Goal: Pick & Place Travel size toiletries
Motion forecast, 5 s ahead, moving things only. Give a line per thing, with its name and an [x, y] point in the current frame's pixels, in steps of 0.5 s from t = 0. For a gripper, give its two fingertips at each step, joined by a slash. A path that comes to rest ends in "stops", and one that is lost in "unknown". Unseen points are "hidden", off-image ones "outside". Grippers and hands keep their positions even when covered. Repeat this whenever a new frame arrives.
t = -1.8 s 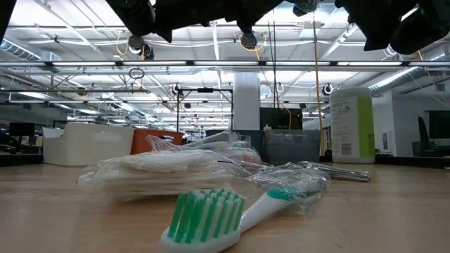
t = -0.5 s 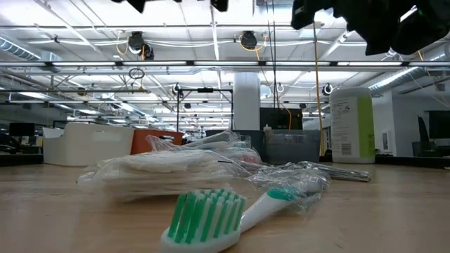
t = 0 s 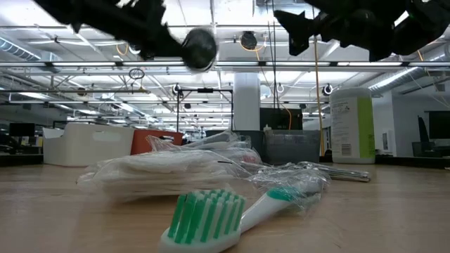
small round container: [200, 49] [145, 105] hidden hidden hidden hidden hidden hidden hidden hidden hidden
wrapped blue toothbrush: [198, 144] [198, 144] [198, 144] [198, 144] [198, 144] [198, 144] [197, 144] [195, 145] [193, 147] [191, 148] [189, 150]
robot's left gripper: [191, 54]/[191, 54] [143, 107]/[143, 107] [133, 116]/[143, 112] [150, 111]/[164, 100] [176, 83]/[176, 68] [175, 71]/[169, 59] [175, 72]/[169, 58] [175, 73]/[169, 59] [175, 76]/[173, 64] stops
robot's right gripper: outside/[274, 14] [285, 1]/[272, 19] [285, 1]/[272, 19] [285, 3]/[272, 21] [264, 38]/[259, 51] [252, 132]/[250, 135] [238, 132]/[235, 136] [220, 102]/[218, 110] [214, 114]/[217, 120] [217, 134]/[221, 137] [217, 148]/[221, 149]

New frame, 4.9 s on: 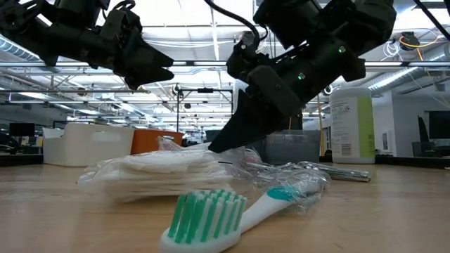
wrapped blue toothbrush: [190, 150] [187, 150] [173, 117] [204, 98] [207, 94] [189, 87] [171, 80] [156, 74] hidden hidden hidden
robot's left gripper: [175, 75]/[174, 63] [175, 75]/[174, 63] [175, 75]/[174, 63] [173, 63]/[167, 51] [207, 82]/[205, 80] [216, 99]/[215, 100] [211, 101]/[211, 101] [150, 81]/[151, 81] [97, 118]/[100, 117] [87, 125]/[99, 121] [111, 108]/[128, 99]
robot's right gripper: [213, 143]/[218, 145] [219, 150]/[219, 150] [211, 100]/[211, 100] [239, 84]/[239, 84] [239, 79]/[239, 79] [239, 77]/[239, 77] [241, 81]/[240, 82] [244, 82]/[242, 89] [243, 80]/[241, 88] [243, 81]/[241, 88] [246, 87]/[244, 94]

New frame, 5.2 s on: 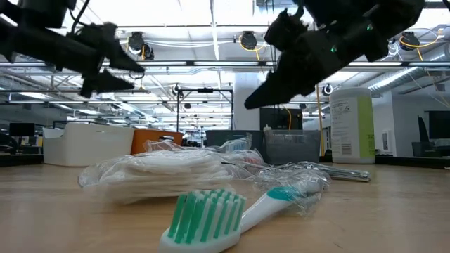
wrapped teal toothbrush: [201, 150] [200, 149] [199, 147] [198, 145] [210, 93] [228, 35] [241, 16] [239, 14] [240, 14] [235, 26] [181, 58]
robot's left gripper: [137, 86]/[146, 71] [149, 74]/[151, 64] [165, 75]/[167, 70] [166, 76]/[168, 72] [166, 76]/[168, 71] [179, 50]/[177, 40] [237, 2]/outside [247, 8]/outside [247, 1]/outside [243, 25]/[243, 24] [192, 56]/[193, 56]
robot's right gripper: [248, 102]/[246, 107] [236, 136]/[234, 135] [238, 154]/[234, 150] [236, 152]/[235, 150] [234, 100]/[233, 100] [254, 36]/[253, 38] [255, 35]/[255, 37] [255, 37]/[255, 39] [256, 39]/[255, 42] [258, 42]/[253, 55] [274, 35]/[267, 51]

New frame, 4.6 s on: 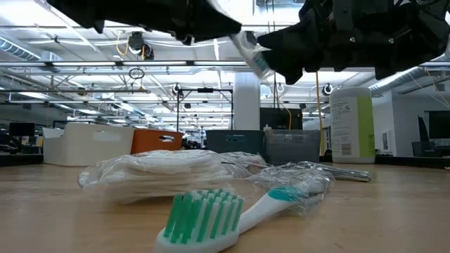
wrapped teal toothbrush: [233, 30] [167, 65] [102, 100] [85, 111] [86, 112] [67, 130] [62, 135] stops
wrapped red toothbrush: [210, 162] [210, 162] [210, 162] [210, 162] [210, 162] [210, 162] [210, 162] [194, 160] [190, 162] [187, 160] [176, 111]
robot's left gripper: [238, 29]/[239, 29] [172, 63]/[173, 63] [109, 88]/[110, 88] [94, 112]/[95, 112] [98, 112]/[107, 107] [86, 118]/[105, 110] [123, 90]/[132, 77] [133, 84]/[138, 70] stops
robot's right gripper: [260, 39]/[254, 54] [275, 39]/[269, 55] [275, 41]/[270, 55] [275, 40]/[270, 54] [275, 40]/[270, 54] [275, 41]/[270, 55] [267, 83]/[264, 93] [250, 154]/[244, 162] [243, 162]/[240, 165] [245, 163]/[244, 163] [238, 102]/[238, 102]

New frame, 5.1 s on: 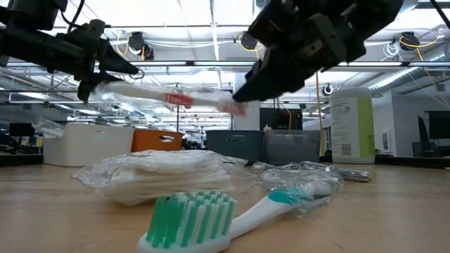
wrapped red toothbrush: [173, 98] [195, 37] [205, 0] [197, 0] [196, 0] [197, 0] [196, 4] [184, 18] [146, 43] [105, 70] [84, 93]
robot's left gripper: [134, 85]/[139, 72] [139, 71]/[140, 58] [155, 23]/[146, 7] outside outside outside outside [199, 13]/[199, 12] [152, 45]/[153, 45] [117, 68]/[118, 68] [89, 96]/[90, 96]
robot's right gripper: [235, 93]/[235, 93] [229, 39]/[229, 39] [237, 20]/[237, 20] [237, 23]/[237, 23] [237, 27]/[237, 27] [237, 27]/[237, 27] [237, 36]/[236, 39] [258, 47]/[254, 56] [285, 77]/[285, 81] [294, 72]/[295, 76] [293, 68]/[294, 73]

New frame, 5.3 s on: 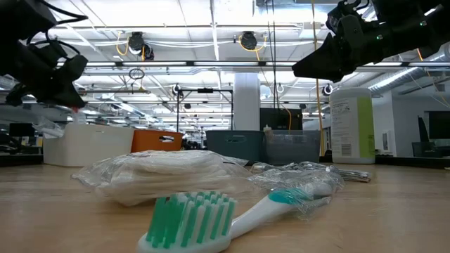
wrapped red toothbrush: [72, 105] [70, 107] [60, 121] [66, 124] [73, 129] hidden hidden hidden hidden hidden hidden
green and white toothbrush: [239, 213] [239, 213] [239, 213] [239, 213] [239, 213] [239, 213] [239, 213] [239, 213] [239, 213] [236, 214] [259, 190]
robot's left gripper: [84, 107]/[86, 106] [80, 110]/[86, 107] [64, 122]/[89, 114] [97, 89]/[117, 80] [100, 80]/[118, 74] [142, 80]/[149, 67] [147, 96]/[155, 87] [150, 101]/[158, 91] [153, 95]/[160, 86] [153, 94]/[161, 82] [154, 94]/[162, 79]
robot's right gripper: [293, 68]/[294, 73] [293, 68]/[294, 73] [293, 68]/[294, 73] [293, 66]/[293, 71] [292, 65]/[293, 70] [284, 80]/[284, 87] [225, 102]/[226, 109] [225, 90]/[217, 99] [294, 80]/[260, 94] [333, 188]/[290, 181] [320, 179]/[317, 179]

